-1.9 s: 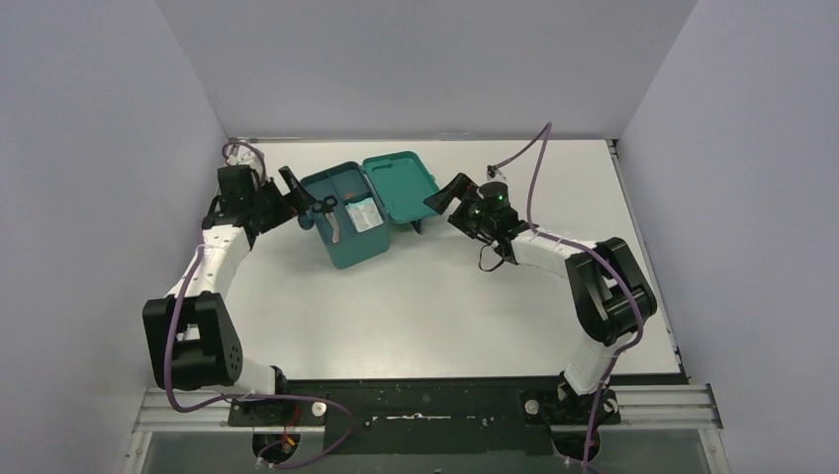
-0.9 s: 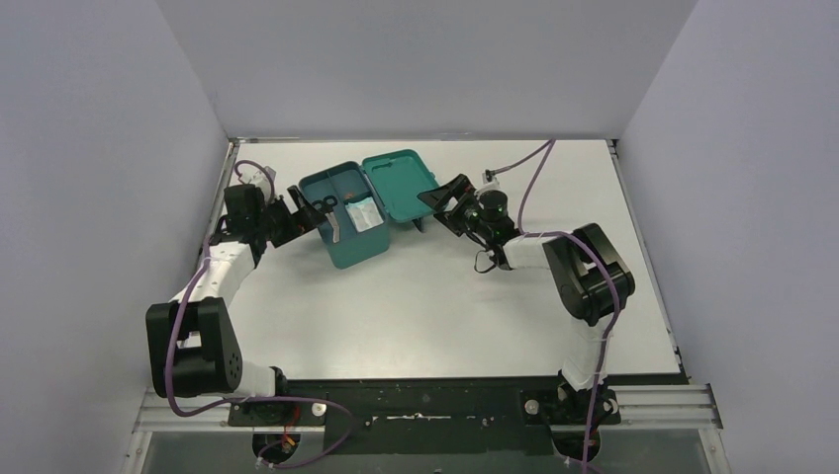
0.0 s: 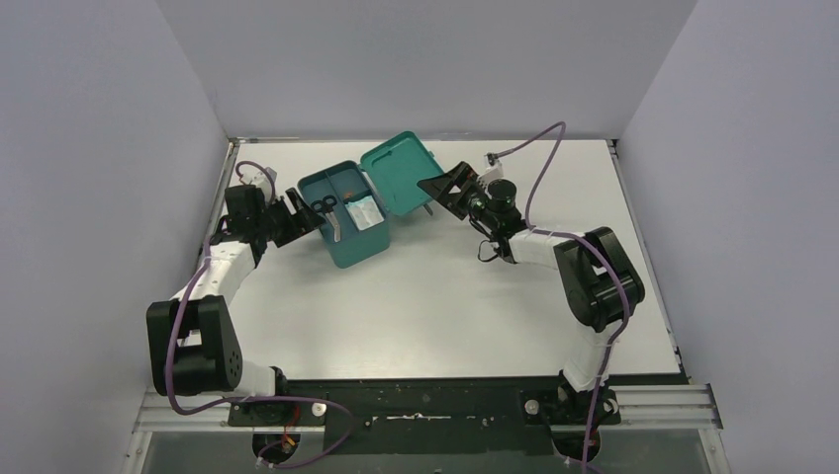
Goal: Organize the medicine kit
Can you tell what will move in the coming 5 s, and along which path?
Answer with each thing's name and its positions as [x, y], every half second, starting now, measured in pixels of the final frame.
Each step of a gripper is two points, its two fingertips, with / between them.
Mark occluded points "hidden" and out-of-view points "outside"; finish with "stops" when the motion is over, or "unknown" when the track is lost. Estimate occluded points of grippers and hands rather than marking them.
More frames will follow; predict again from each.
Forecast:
teal medicine box with hinged lid: [368, 200] [368, 198] [363, 199] [357, 200] [352, 201] [349, 204] [346, 207] [346, 204] [344, 210] stops
robot's left gripper: [306, 229]/[324, 221] [306, 230]/[323, 221] [308, 230]/[323, 222] [308, 230]/[324, 222] [300, 221]/[324, 206] [278, 212]/[301, 192] [275, 204]/[294, 183] [270, 190]/[290, 169] [263, 182]/[283, 162] [266, 184]/[285, 165] [281, 218]/[300, 196]
robot's right gripper: [419, 184]/[434, 196] [417, 179]/[433, 189] [410, 169]/[429, 175] [390, 168]/[410, 170] [377, 175]/[397, 175] [368, 177]/[388, 176] [364, 178]/[383, 177] [356, 183]/[374, 182] [353, 183]/[370, 182] [351, 184]/[366, 184] [354, 188]/[357, 189]

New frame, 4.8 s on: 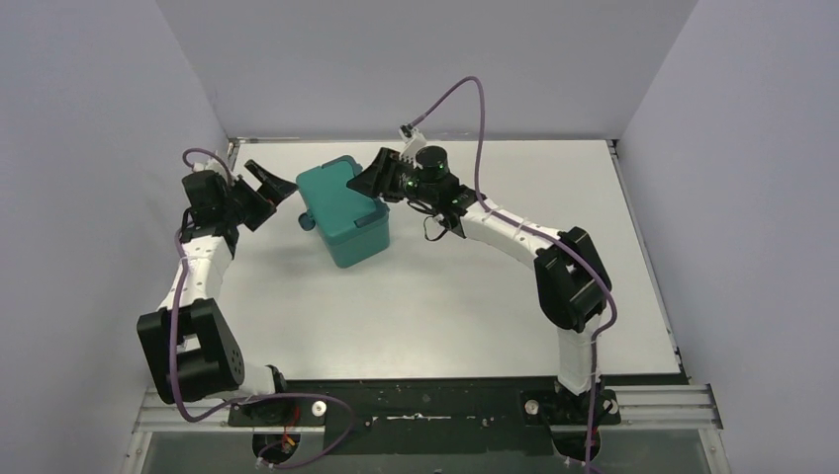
robot's left gripper: [276, 206]/[295, 185] [293, 229]/[309, 208] [310, 220]/[323, 200] [317, 217]/[329, 198] [322, 216]/[332, 196] [324, 213]/[329, 195] [319, 212]/[326, 198] [316, 212]/[325, 198] [321, 214]/[329, 194] stops
robot's right gripper: [350, 184]/[360, 185] [351, 197]/[352, 197] [347, 201]/[348, 201] stops

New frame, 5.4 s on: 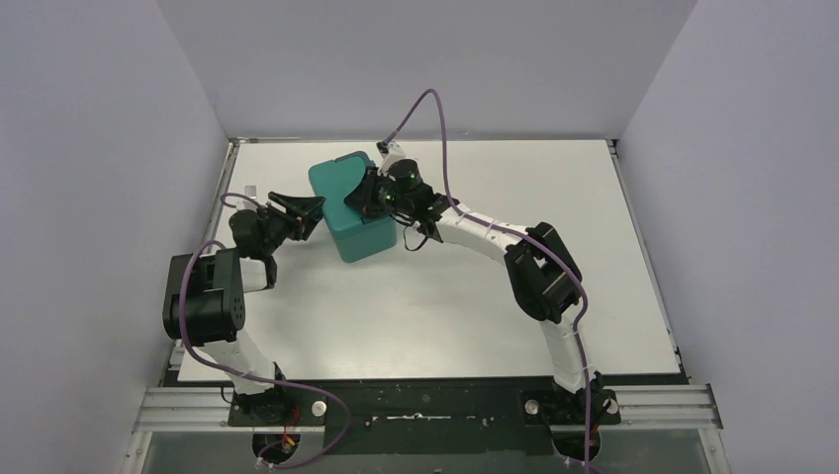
robot's left gripper: [323, 211]/[324, 199] [316, 209]/[319, 199] [313, 205]/[319, 196] [314, 204]/[322, 194] [314, 203]/[324, 194] [313, 203]/[324, 194] [313, 201]/[325, 192] [295, 201]/[303, 193] [306, 199]/[311, 194] stops

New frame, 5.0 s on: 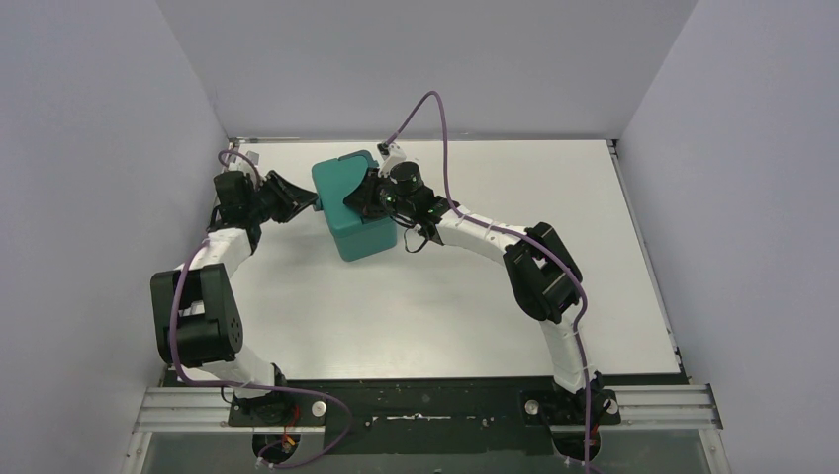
teal medicine box with hinged lid: [354, 206] [354, 206] [354, 206] [355, 206] [356, 205] [357, 204] [357, 204] [357, 204] [338, 187] [320, 166] [319, 163]
robot's left gripper: [312, 199]/[316, 195] [312, 203]/[316, 198] [314, 203]/[318, 199] [316, 205]/[319, 200] [320, 208]/[320, 202] [318, 210]/[318, 201] [296, 185]/[307, 177] [377, 216]/[392, 219] [394, 227]/[408, 230] [352, 191]/[366, 188] [342, 177]/[369, 171]
robot's right gripper: [344, 203]/[345, 203] [344, 203]/[345, 203] [344, 203]/[345, 203] [344, 204]/[345, 203] [344, 204]/[345, 204] [343, 203]/[345, 203] [389, 197]/[400, 198] [435, 218]/[466, 217] [446, 228]/[478, 229] [449, 232]/[481, 234] [457, 237]/[491, 239]

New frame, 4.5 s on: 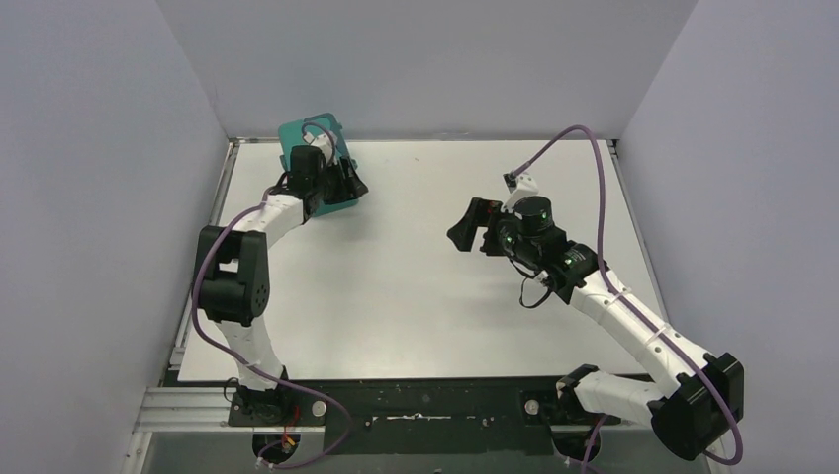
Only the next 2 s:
robot's left gripper: [352, 191]/[366, 188] [341, 175]/[369, 170] [326, 186]/[356, 187] [324, 216]/[354, 216] [323, 215]/[353, 217]
robot's right gripper: [449, 232]/[481, 234] [458, 236]/[493, 238] [467, 206]/[504, 209] [473, 207]/[510, 209] [473, 213]/[511, 214]

